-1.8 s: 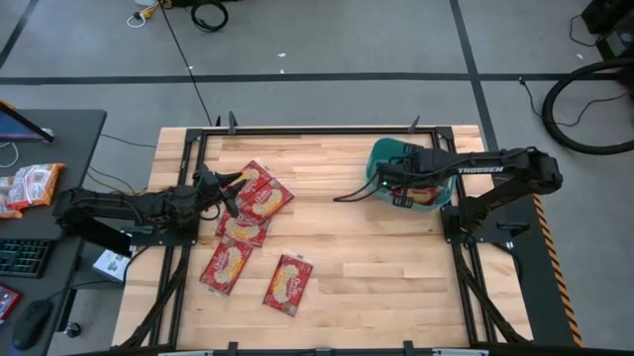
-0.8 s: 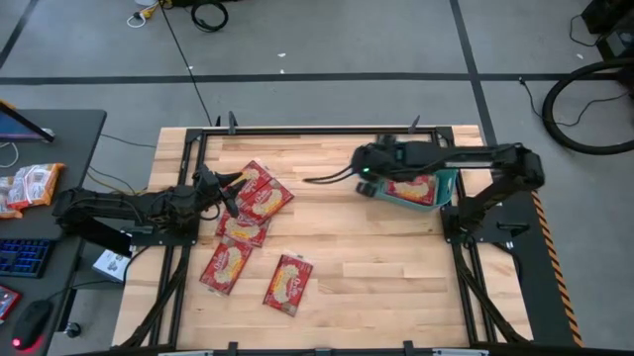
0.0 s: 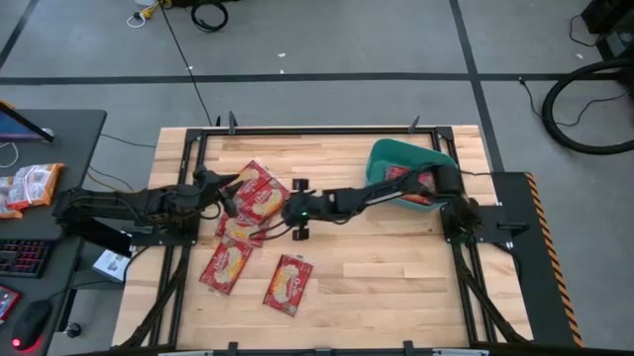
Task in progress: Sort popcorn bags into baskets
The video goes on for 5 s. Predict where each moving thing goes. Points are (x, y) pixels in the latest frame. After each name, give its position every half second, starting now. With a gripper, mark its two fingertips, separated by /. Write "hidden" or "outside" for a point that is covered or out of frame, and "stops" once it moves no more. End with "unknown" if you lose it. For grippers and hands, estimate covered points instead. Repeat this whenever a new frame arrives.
red popcorn bag: (266, 201) (266, 201) (271, 200) (275, 199) (284, 196) (310, 182) (337, 169) (355, 166) (386, 169) (406, 179) (410, 179)
robot's right gripper: (282, 213)/(282, 203) (268, 220)/(267, 210) (267, 215)/(265, 208) (270, 208)/(270, 208) (275, 206)/(275, 206) (293, 193)/(293, 193) (325, 175)/(325, 175) (346, 171)/(346, 171) (379, 171)/(379, 171) (404, 180)/(404, 180) (402, 190)/(404, 184)

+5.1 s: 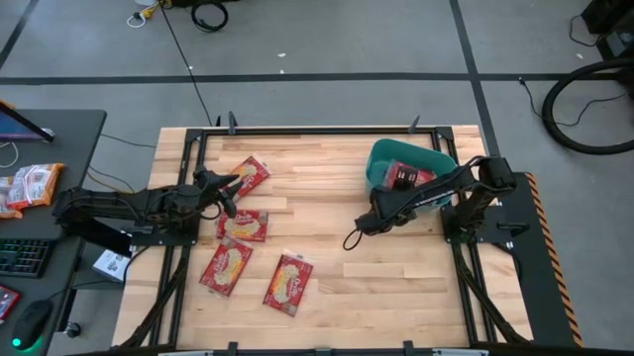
red popcorn bag: (288, 284) (288, 284) (288, 284) (288, 284) (288, 284) (309, 263) (329, 240) (334, 229) stops
robot's right gripper: (402, 190)/(404, 183) (375, 185)/(379, 178) (325, 208)/(327, 200) (302, 239)/(302, 230) (292, 288)/(289, 280) (312, 268)/(311, 260) (339, 239)/(338, 231) (314, 259)/(313, 251) (325, 261)/(324, 254) (329, 257)/(329, 256) (323, 252)/(323, 252)

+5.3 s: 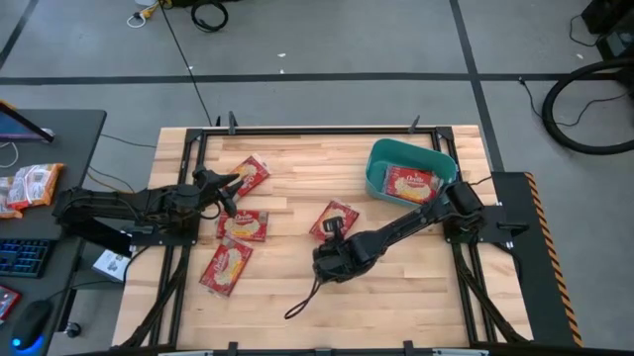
red popcorn bag: (334, 222) (335, 223) (335, 224) (335, 225) (334, 226) (343, 220) (356, 211) (381, 188) (405, 175) (392, 166) (397, 152)
robot's right gripper: (327, 244)/(327, 244) (333, 253)/(333, 251) (334, 260)/(334, 251) (334, 257)/(334, 248) (336, 254)/(336, 254) (343, 226)/(343, 226) (367, 200)/(367, 200) (400, 175)/(400, 174) (418, 159)/(419, 159) (404, 150)/(404, 150) (403, 134)/(403, 134)

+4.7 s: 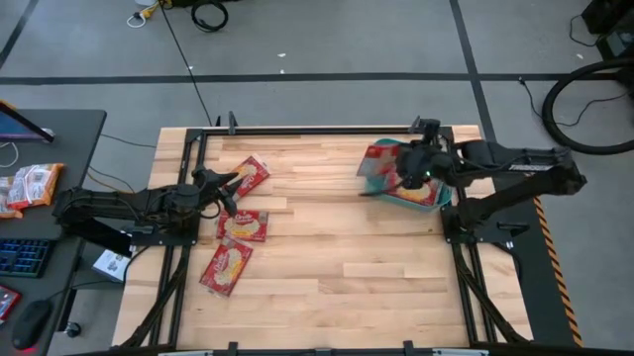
red popcorn bag: (382, 160) (407, 147) (408, 166) (409, 178) (410, 179) (410, 180) (410, 179) (412, 181) (416, 184) stops
robot's right gripper: (400, 145)/(400, 144) (418, 129)/(418, 129) (428, 152)/(428, 151) (406, 187)/(406, 187) (385, 202)/(386, 201) (386, 192)/(388, 189) (394, 178)/(399, 171) (405, 183)/(404, 175) (404, 187)/(406, 180) (410, 179)/(412, 172) (352, 166)/(355, 159)

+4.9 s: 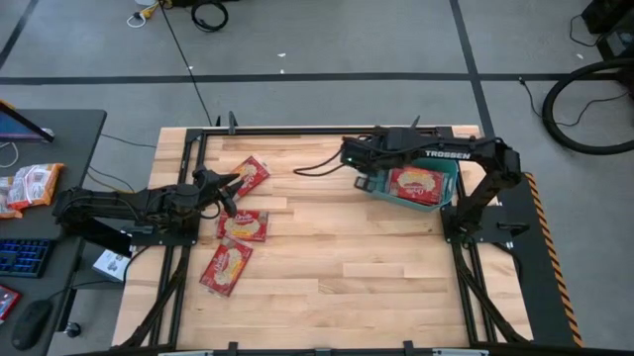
red popcorn bag: (244, 179) (244, 179) (244, 179) (245, 179) (260, 184) (273, 187) (280, 189) (286, 198) (291, 208) (296, 218) (295, 216)
robot's left gripper: (240, 174)/(245, 180) (238, 171)/(243, 176) (243, 176)/(249, 180) (241, 175)/(247, 178) (255, 188)/(260, 191) (277, 183)/(281, 188) (268, 180)/(273, 184) (283, 201)/(287, 206) (287, 207)/(291, 213) (290, 211)/(293, 216) (285, 201)/(288, 207)
robot's right gripper: (366, 165)/(369, 158) (313, 181)/(315, 174) (316, 216)/(317, 208) (314, 226)/(314, 218) (315, 237)/(315, 229) (317, 233)/(317, 225) (318, 234)/(318, 226) (315, 238)/(314, 229) (305, 240)/(303, 227) (304, 231)/(302, 220) (298, 237)/(297, 225)

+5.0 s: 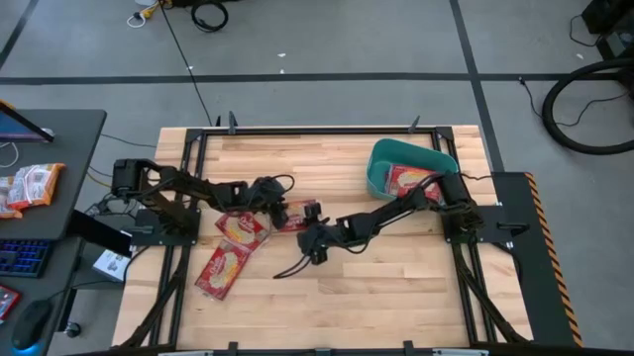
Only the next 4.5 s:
red popcorn bag: (295, 216) (296, 215) (298, 220) (300, 220) (301, 220) (303, 220) (308, 217) (322, 207) (362, 184) (400, 176)
robot's left gripper: (285, 201)/(288, 207) (283, 202)/(287, 208) (289, 210)/(292, 215) (289, 211)/(292, 217) (290, 212)/(293, 218) (291, 213)/(294, 219) (293, 210)/(295, 216) (295, 183)/(299, 191) stops
robot's right gripper: (298, 237)/(297, 225) (300, 235)/(298, 223) (305, 231)/(303, 220) (307, 225)/(304, 216) (306, 239)/(303, 229) (304, 226)/(301, 217) (306, 224)/(306, 223) (320, 217)/(320, 215) (359, 188)/(359, 185) (396, 184)/(397, 182)

